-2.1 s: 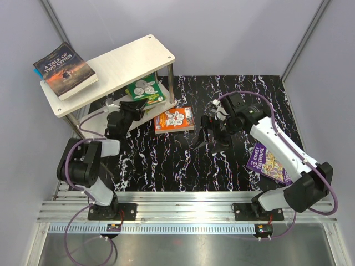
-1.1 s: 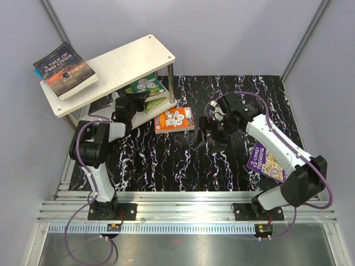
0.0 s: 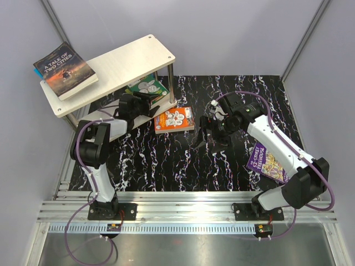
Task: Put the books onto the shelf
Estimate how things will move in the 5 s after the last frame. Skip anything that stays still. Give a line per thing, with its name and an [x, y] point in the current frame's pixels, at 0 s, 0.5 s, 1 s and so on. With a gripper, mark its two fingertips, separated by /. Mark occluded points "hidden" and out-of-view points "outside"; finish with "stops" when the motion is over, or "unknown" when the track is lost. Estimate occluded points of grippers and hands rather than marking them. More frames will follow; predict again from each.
orange book: [174, 120] [174, 120] [174, 120] [174, 120] [174, 120] [174, 120] [174, 120] [174, 120] [174, 120] [186, 138] [193, 161]
robot's left gripper: [159, 106]/[159, 95] [157, 110]/[158, 97] [153, 116]/[154, 103] [148, 126]/[151, 113] [150, 138]/[159, 128] [148, 124]/[161, 118] [148, 130]/[161, 125] [154, 131]/[167, 127] [155, 129]/[167, 126] [172, 144]/[183, 143] [162, 161]/[179, 159]
robot's right gripper: [195, 148]/[211, 152] [195, 147]/[211, 151] [195, 148]/[211, 152] [194, 141]/[210, 147] [194, 126]/[209, 134] [189, 121]/[203, 128] [188, 120]/[198, 127] [190, 123]/[195, 126] [190, 124]/[193, 126] [201, 142]/[204, 143] [206, 150]/[220, 156]

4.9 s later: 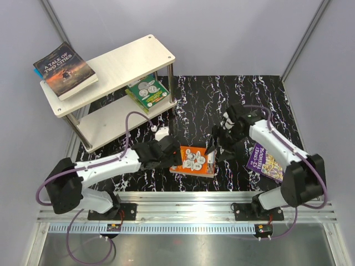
orange book: [193, 161] [195, 161] [195, 161] [191, 168] [187, 172] [182, 171] [180, 176] [182, 175] [180, 169] [179, 169] [174, 167]
robot's left gripper: [164, 162]/[180, 160] [163, 166]/[181, 162] [182, 182]/[199, 180] [183, 182]/[198, 175] [175, 183]/[189, 176] [165, 167]/[181, 161] [186, 145]/[207, 154] [185, 161]/[201, 173] [182, 172]/[197, 184] [175, 175]/[186, 183] [175, 176]/[179, 178]
robot's right gripper: [206, 154]/[219, 160] [198, 135]/[212, 141] [195, 143]/[207, 149] [192, 152]/[201, 162] [178, 160]/[184, 170] [180, 166]/[182, 169] [182, 175]/[186, 177] [183, 174]/[187, 175] [179, 169]/[183, 171] [179, 170]/[183, 172] [174, 162]/[190, 170]

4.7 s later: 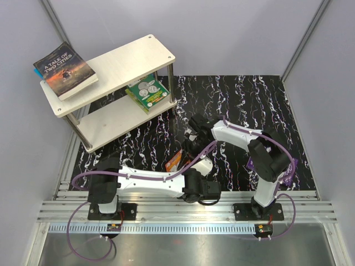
orange book: [179, 171] [172, 165] [169, 154] [164, 138] [153, 116] [147, 98] [147, 87] stops
robot's left gripper: [176, 178]/[180, 180] [172, 175]/[177, 177] [163, 164]/[166, 163] [164, 145]/[165, 143] [148, 123]/[148, 120] [154, 100]/[154, 98] [153, 82]/[152, 80] [156, 86]/[155, 83] [157, 90]/[156, 87] [156, 88]/[155, 84] [164, 92]/[159, 79]
robot's right gripper: [179, 170]/[183, 172] [176, 142]/[192, 151] [201, 129]/[216, 141] [201, 135]/[215, 147] [201, 137]/[215, 149] [200, 140]/[214, 151] [199, 141]/[213, 152] stops

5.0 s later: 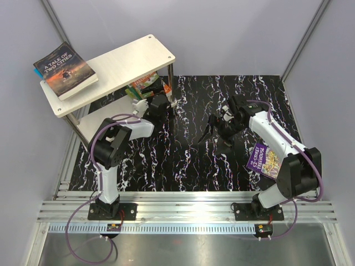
robot's left gripper: [164, 92]/[159, 79] [170, 97]/[165, 82] [171, 102]/[167, 86] [171, 104]/[167, 87] [173, 109]/[171, 92] [176, 111]/[175, 93] [176, 117]/[179, 100] [191, 136]/[203, 122] [189, 157]/[207, 153] [181, 164]/[199, 161] [178, 166]/[196, 163]
robot's right gripper: [199, 143]/[214, 154] [200, 143]/[214, 154] [200, 144]/[215, 155] [200, 145]/[215, 155] [200, 145]/[214, 156] [200, 145]/[214, 155] [202, 146]/[217, 157] [218, 135]/[233, 148] [260, 131]/[269, 148] [284, 156]/[292, 173] [274, 158]/[283, 175]

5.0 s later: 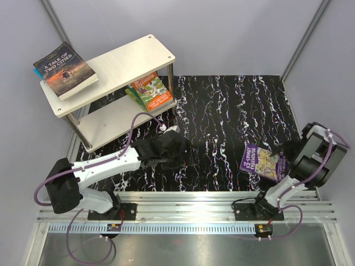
purple book: [265, 163] [221, 156] [222, 156] [216, 164] [209, 166] [206, 164] [204, 149] [202, 131] [190, 114] [127, 43] [99, 47]
robot's left gripper: [178, 167]/[196, 163] [178, 170]/[196, 167] [195, 185]/[213, 184] [200, 178]/[218, 174] [192, 173]/[209, 168] [193, 174]/[209, 167] [186, 163]/[200, 156] [194, 142]/[195, 140] [186, 126]/[189, 124] [111, 59]/[114, 56] [79, 60]/[79, 56]
robot's right gripper: [271, 157]/[281, 174] [221, 144]/[231, 160] [227, 122]/[239, 133] [223, 151]/[234, 164] [213, 164]/[223, 176] [212, 168]/[214, 171] [208, 150]/[210, 153] [206, 136]/[207, 140] [207, 120]/[209, 139] [209, 122]/[210, 140] [208, 125]/[210, 143]

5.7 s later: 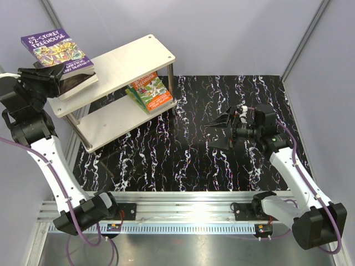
purple book: [58, 53] [61, 60] [63, 66] [64, 70] [62, 71] [61, 69] [64, 71] stops
robot's left gripper: [63, 68]/[63, 64] [69, 80]/[68, 73] [68, 84]/[65, 62] [68, 88]/[62, 65] [58, 87]/[53, 63] [57, 87]/[61, 63] [51, 91]/[64, 70] [37, 96]/[53, 75] [73, 125]/[89, 108] [98, 159]/[115, 147] [115, 148]/[136, 147]
robot's right gripper: [205, 125]/[208, 144] [205, 125]/[208, 143] [205, 127]/[208, 145] [205, 128]/[208, 146] [205, 128]/[208, 147] [205, 128]/[208, 147] [205, 129]/[208, 147] [204, 127]/[208, 145] [213, 118]/[224, 126] [220, 131]/[238, 136] [226, 136]/[248, 137]

